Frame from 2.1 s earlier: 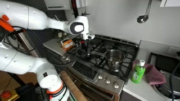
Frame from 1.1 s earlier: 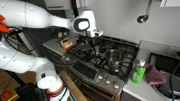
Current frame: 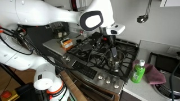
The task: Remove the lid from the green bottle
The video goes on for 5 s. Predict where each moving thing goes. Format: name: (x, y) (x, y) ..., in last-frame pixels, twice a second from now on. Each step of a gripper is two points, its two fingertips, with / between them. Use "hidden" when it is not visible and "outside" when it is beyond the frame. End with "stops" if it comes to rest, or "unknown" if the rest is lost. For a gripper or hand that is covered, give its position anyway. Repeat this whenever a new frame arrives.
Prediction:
white bottle lid: (142, 63) (142, 63) (142, 63) (142, 63) (141, 63) (141, 63) (142, 63) (143, 63) (144, 64) (145, 64) (146, 64)
gripper: (115, 58)/(112, 51) (123, 60)/(117, 51) (139, 62)/(130, 52) (144, 65)/(135, 55) (146, 66)/(137, 56) (145, 65)/(140, 59) (145, 66)/(138, 58) (143, 63)/(142, 61) (144, 63)/(142, 62) (149, 63)/(141, 57) (150, 66)/(140, 57)

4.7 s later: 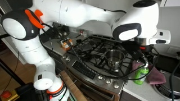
gripper: (150, 64)/(140, 56) (150, 67)/(140, 58) (147, 66)/(143, 62) (147, 66)/(143, 62) (147, 65)/(143, 62) (147, 65)/(144, 62) (145, 63)/(145, 63) (147, 64)/(143, 61) (150, 65)/(140, 58) (150, 65)/(138, 57) (149, 67)/(138, 59)

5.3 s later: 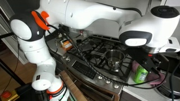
gripper: (150, 67)/(139, 59) (147, 66)/(142, 61) (148, 65)/(143, 61) (150, 60)/(145, 57) (148, 62)/(143, 58) (151, 83)/(147, 77) (152, 81)/(148, 75) (148, 86)/(144, 80) outside/(151, 95) outside/(156, 99) outside/(154, 96)

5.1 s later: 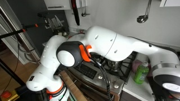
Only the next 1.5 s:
gripper: outside/(154, 96) outside/(153, 92) outside/(163, 85) (174, 98)/(171, 82)

